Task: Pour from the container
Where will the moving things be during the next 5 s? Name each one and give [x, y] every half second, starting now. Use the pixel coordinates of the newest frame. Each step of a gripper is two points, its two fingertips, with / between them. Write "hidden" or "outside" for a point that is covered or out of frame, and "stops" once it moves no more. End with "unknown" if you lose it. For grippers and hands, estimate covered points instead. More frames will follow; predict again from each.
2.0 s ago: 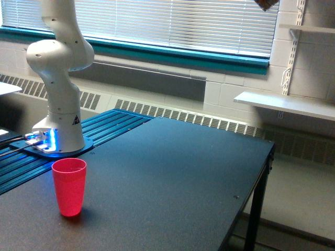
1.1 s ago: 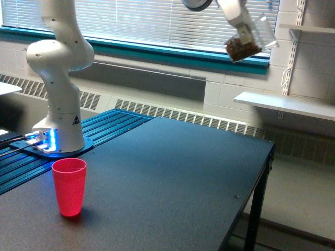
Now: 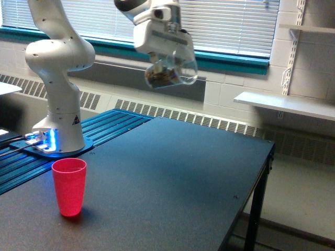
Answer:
clear plastic cup: [172, 70] [146, 81] [123, 90] [105, 100] [92, 109] [80, 119] [78, 127] [78, 134] [77, 138] stops
brown almonds: [162, 77] [142, 85] [121, 95] [103, 105] [92, 115] [81, 126] [79, 134] [80, 141] [79, 145] stops
gripper: [170, 70]/[172, 71] [142, 82]/[145, 82] [120, 92]/[123, 92] [104, 102]/[107, 102] [94, 110]/[97, 111] [85, 119]/[87, 120] [80, 127]/[83, 127] [84, 133]/[87, 133] [85, 136]/[88, 137] stops

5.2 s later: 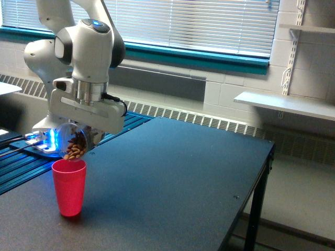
brown almonds: [77, 146] [77, 143] [76, 144] [76, 145] [76, 144] [76, 145] [74, 152] [73, 163] [72, 179] [70, 195] [70, 205]

